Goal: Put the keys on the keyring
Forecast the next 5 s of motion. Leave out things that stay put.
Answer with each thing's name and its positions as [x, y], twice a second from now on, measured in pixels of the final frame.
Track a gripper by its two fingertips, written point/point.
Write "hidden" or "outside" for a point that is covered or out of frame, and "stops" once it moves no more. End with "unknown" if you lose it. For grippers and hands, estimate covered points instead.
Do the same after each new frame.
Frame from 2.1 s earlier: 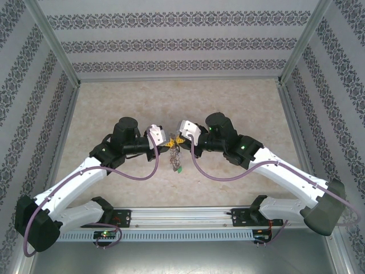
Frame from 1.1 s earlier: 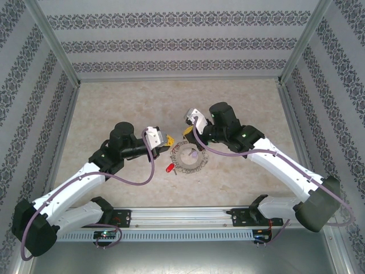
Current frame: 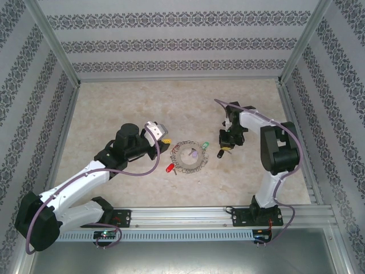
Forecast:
large metal keyring disc: [189, 156] [189, 156] [189, 156] [186, 156] [184, 156] [181, 156] [179, 156] [178, 155] [176, 155] [177, 152] [178, 149]
red-tagged key: [171, 168] [171, 168] [171, 168] [169, 169] [167, 170] [165, 170] [164, 170] [163, 169] [162, 169] [166, 168] [170, 167]
purple-tagged key: [193, 153] [193, 153] [193, 153] [192, 153] [190, 154] [188, 154] [186, 153] [184, 153] [182, 152] hidden hidden
robot's left gripper: [167, 136]/[171, 141] [170, 138]/[175, 143] [178, 142]/[184, 145] [180, 146]/[186, 148] [179, 146]/[185, 148] [179, 146]/[184, 148] [178, 147]/[184, 148] [178, 146]/[184, 148] [178, 147]/[183, 148] [174, 130]/[180, 132] [168, 126]/[173, 133]
robot's right gripper: [224, 149]/[224, 149] [219, 135]/[227, 136] [203, 157]/[209, 157] [192, 165]/[197, 165] [198, 163]/[200, 162] [197, 164]/[199, 164] [194, 166]/[197, 165] [192, 165]/[195, 165] [190, 165]/[191, 165] [195, 157]/[195, 157] [194, 142]/[194, 142]

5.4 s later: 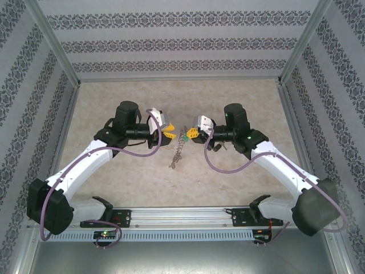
green-tagged key: [186, 138] hidden [181, 140] hidden hidden hidden hidden hidden [175, 137] stops
red-tagged key: [173, 166] [172, 167] [182, 174] [179, 167] [180, 166] [180, 165] [172, 165] [165, 163] [172, 161] [174, 159] [174, 158]
robot's left gripper: [174, 130]/[176, 137] [176, 133]/[177, 139] [179, 136]/[179, 140] [178, 135]/[178, 140] [173, 130]/[173, 137] [173, 134]/[172, 140] [174, 135]/[173, 141] [176, 137]/[176, 138] [172, 140]/[172, 141] stops
robot's right gripper: [187, 136]/[187, 135] [184, 137]/[184, 137] [183, 139]/[183, 139] [182, 139]/[182, 139] [182, 139]/[182, 139] [179, 139]/[179, 138] [178, 137]/[178, 137] [178, 137]/[178, 137] [185, 129]/[187, 124] [214, 139]/[219, 141] [221, 140]/[225, 142]

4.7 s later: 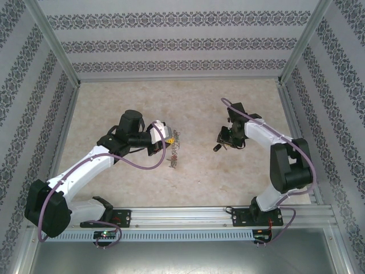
black-tagged key: [220, 147] [220, 147] [212, 145] [204, 143] [196, 141] [189, 142] [183, 144] [181, 142] [183, 140] [184, 140] [185, 143]
green-tagged key: [177, 139] [177, 139] [177, 139] [178, 138] [179, 138] hidden hidden hidden hidden hidden [183, 146]
robot's right gripper: [220, 142]/[226, 145] [221, 140]/[224, 141] [221, 143]/[223, 143] [219, 134]/[219, 134] [194, 138]/[194, 137] [179, 141]/[179, 141] [176, 138]/[176, 138] [176, 138]/[176, 137] [182, 134]/[182, 134] [183, 134]/[183, 133] [183, 139]/[183, 139]

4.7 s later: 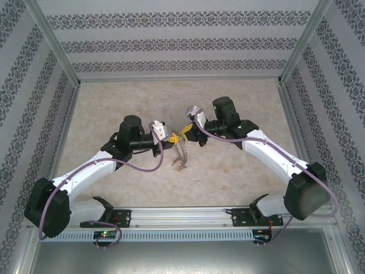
black-tagged key: [184, 139] [185, 146] [186, 148] [186, 148] hidden hidden hidden hidden hidden hidden hidden
robot's left gripper: [179, 140]/[179, 140] [179, 145]/[179, 146] [179, 145]/[179, 145] [180, 145]/[180, 145] [180, 145]/[180, 145] [180, 145]/[180, 146] [179, 146]/[180, 147] [180, 142]/[181, 148] [183, 146]/[183, 147] stops
robot's right gripper: [182, 134]/[182, 134] [183, 141]/[183, 141] [184, 145]/[185, 142] [188, 143]/[190, 137] [186, 145]/[187, 139] [183, 146]/[183, 141] [184, 147]/[184, 147] [185, 147]/[185, 147] [185, 147]/[185, 145] [185, 147]/[185, 142] [188, 145]/[188, 144]

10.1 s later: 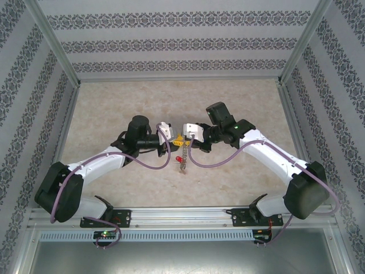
robot's right gripper: [186, 143]/[186, 143] [186, 145]/[186, 144] [188, 145]/[189, 142] [188, 140]/[189, 138] [188, 140]/[189, 136] [188, 139]/[189, 134] [188, 140]/[189, 135] [188, 141]/[188, 136] [187, 140]/[188, 137] [188, 141]/[188, 141] [189, 143]/[189, 142]

